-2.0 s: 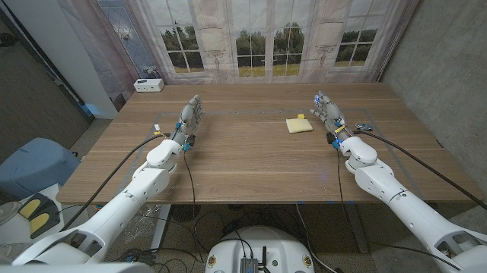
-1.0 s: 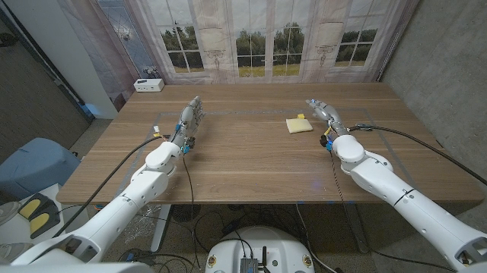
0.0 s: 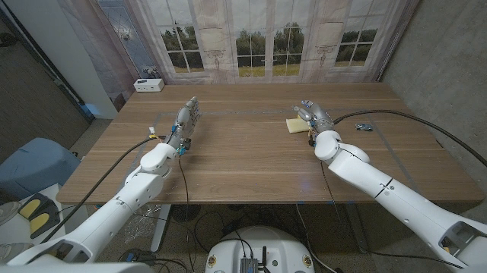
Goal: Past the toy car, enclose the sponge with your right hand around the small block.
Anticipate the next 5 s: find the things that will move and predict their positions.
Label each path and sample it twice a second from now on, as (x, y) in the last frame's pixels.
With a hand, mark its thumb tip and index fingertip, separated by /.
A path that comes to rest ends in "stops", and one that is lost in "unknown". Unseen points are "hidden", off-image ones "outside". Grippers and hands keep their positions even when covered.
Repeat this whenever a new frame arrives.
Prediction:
right robot hand: (293, 108)/(302, 102) (290, 111)/(300, 103) (288, 114)/(299, 104) (287, 118)/(300, 106) (287, 121)/(301, 108) (288, 125)/(301, 110) (288, 130)/(301, 112) (289, 131)/(301, 112) (289, 131)/(301, 112) (290, 132)/(302, 112) (290, 128)/(303, 107)

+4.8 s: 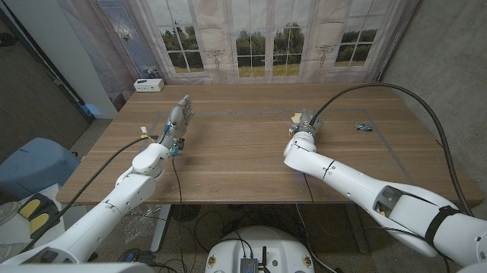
pale yellow sponge: (302, 119) (301, 111) (296, 105) (295, 108) (295, 112) (296, 114) (297, 115) (298, 116) (298, 116) (297, 114) (298, 109)
right robot hand: (291, 131)/(303, 111) (290, 124)/(302, 102) (287, 118)/(298, 96) (285, 120)/(296, 99) (285, 122)/(297, 102) (286, 123)/(298, 105) (287, 122)/(299, 106) (288, 121)/(300, 105) (288, 121)/(300, 105) (290, 120)/(298, 105) (292, 116)/(298, 101)

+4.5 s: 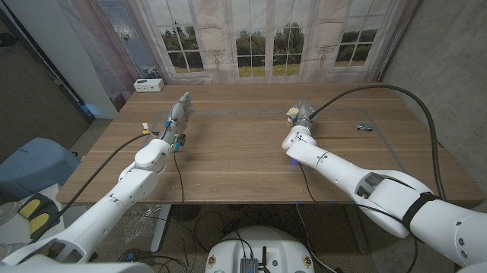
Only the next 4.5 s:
pale yellow sponge: (297, 114) (298, 109) (299, 105) (300, 101) (301, 99) (304, 97) (306, 97) (307, 100) (308, 103) (309, 106)
right robot hand: (290, 120)/(298, 105) (292, 116)/(298, 101) (294, 111)/(298, 98) (296, 107)/(298, 94) (298, 105)/(300, 91) (298, 101)/(303, 89) (298, 100)/(305, 89) (300, 102)/(307, 89) (302, 104)/(309, 92) (303, 106)/(311, 94)

